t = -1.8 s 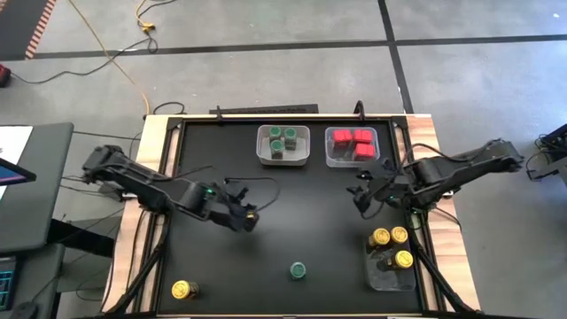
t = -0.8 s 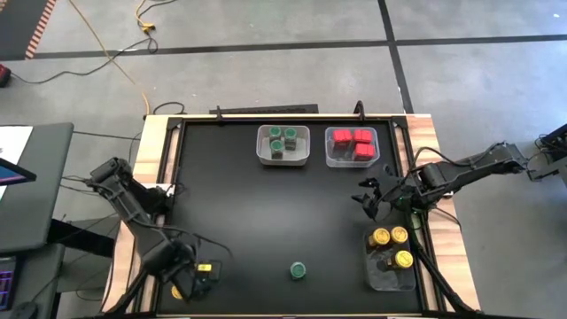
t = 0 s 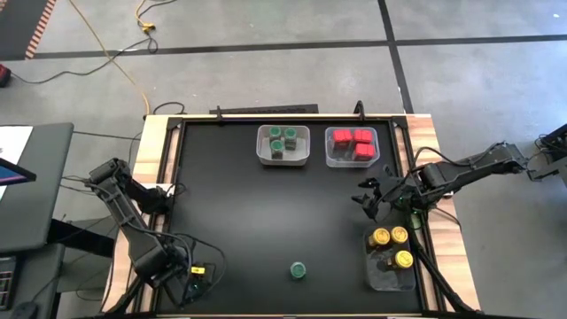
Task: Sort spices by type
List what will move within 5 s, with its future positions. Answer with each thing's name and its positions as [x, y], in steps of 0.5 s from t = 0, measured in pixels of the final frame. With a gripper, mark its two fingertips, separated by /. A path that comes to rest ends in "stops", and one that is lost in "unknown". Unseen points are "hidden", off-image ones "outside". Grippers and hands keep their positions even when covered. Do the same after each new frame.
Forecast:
robot's left gripper: [177, 271]/[195, 275] [179, 273]/[201, 277] [173, 291]/[195, 295] [176, 296]/[198, 299] [168, 284]/[190, 290] [170, 274]/[184, 291] [170, 270]/[178, 291] [167, 272]/[173, 293] [159, 274]/[165, 295] [161, 275]/[167, 293] [167, 273]/[174, 286]

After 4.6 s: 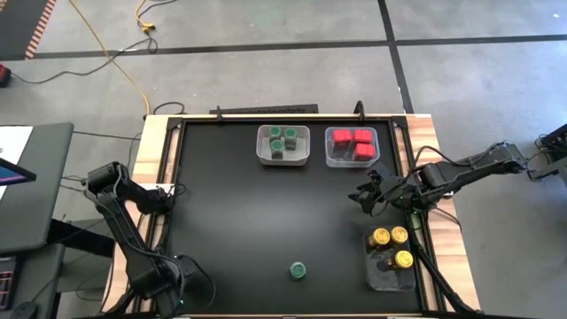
spice jar with yellow lid: hidden hidden hidden [280, 211] [285, 218] [288, 218] [290, 216] [292, 214] hidden hidden [298, 213]
robot's left gripper: [161, 276]/[166, 292] [175, 268]/[182, 281] [230, 216]/[238, 226] [280, 193]/[283, 206] [278, 201]/[278, 215] [281, 202]/[282, 215] [286, 202]/[288, 216] [280, 199]/[283, 216] [266, 196]/[271, 215] [250, 214]/[254, 232] [227, 204]/[231, 219]
robot's right gripper: [348, 196]/[357, 188] [347, 197]/[356, 189] [348, 211]/[355, 200] [349, 209]/[357, 198] [348, 203]/[357, 195] [347, 202]/[357, 194] [347, 202]/[357, 194] [348, 203]/[357, 194] [347, 205]/[355, 195] [328, 206]/[332, 191] [299, 201]/[302, 182]

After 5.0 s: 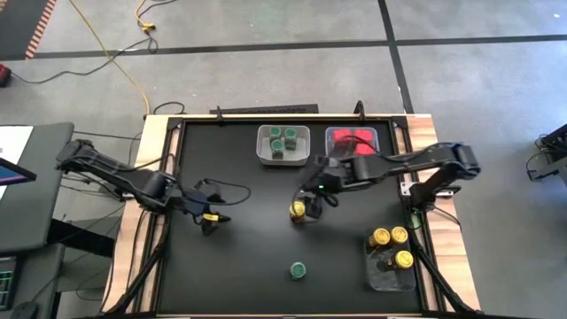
robot's left gripper: [227, 204]/[231, 219] [225, 203]/[228, 219] [221, 202]/[223, 219] stops
robot's right gripper: [299, 201]/[302, 182] [290, 194]/[304, 184] [297, 200]/[311, 190] [329, 215]/[348, 212] [292, 220]/[308, 228] [288, 208]/[304, 217] [289, 204]/[305, 214] [287, 205]/[303, 214] [288, 207]/[304, 217] [289, 208]/[304, 217] [290, 212]/[305, 216]

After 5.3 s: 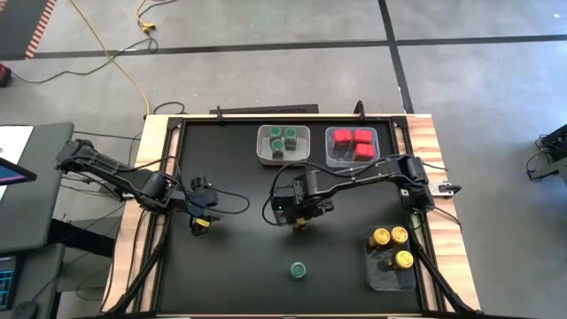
spice jar with yellow lid: [299, 220] [315, 232] hidden hidden [383, 264] hidden hidden hidden hidden hidden hidden
robot's right gripper: [293, 221]/[308, 218] [331, 247]/[333, 231] [361, 265]/[356, 246] [388, 277]/[380, 257] [400, 273]/[393, 255] [395, 272]/[389, 254] [393, 271]/[389, 253] [389, 270]/[387, 252] stops

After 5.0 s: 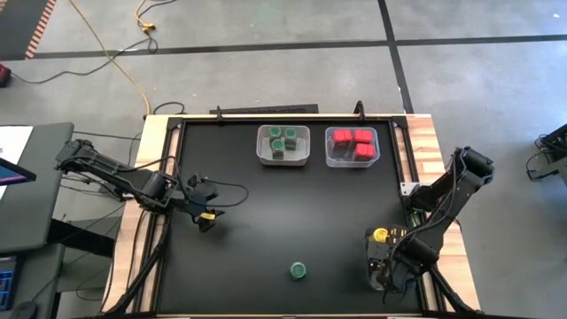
robot's right gripper: [388, 271]/[390, 254] [387, 270]/[389, 253] [387, 270]/[388, 253] [389, 268]/[390, 251] [388, 270]/[388, 253] [387, 271]/[388, 249] [392, 267]/[393, 243] [378, 267]/[382, 243] [332, 266]/[337, 244] [322, 245]/[321, 220] [299, 230]/[302, 207]

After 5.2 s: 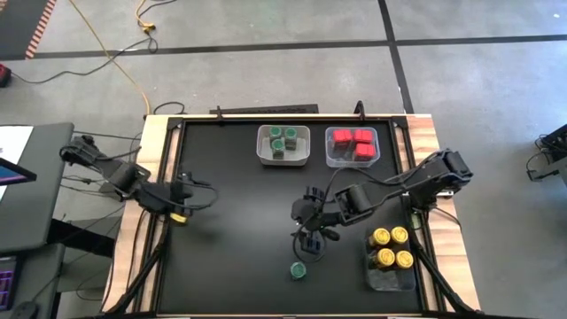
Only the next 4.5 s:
robot's left gripper: [212, 186]/[212, 205] [215, 199]/[210, 219] [223, 196]/[218, 215] [222, 186]/[218, 205] [224, 180]/[223, 198] stops
robot's right gripper: [292, 236]/[295, 213] [284, 233]/[288, 211] [281, 224]/[286, 203] [281, 225]/[286, 203] [282, 225]/[286, 203] [290, 227]/[285, 203] [306, 241]/[290, 225] [312, 254]/[295, 244] [307, 257]/[288, 254] [307, 261]/[288, 254]

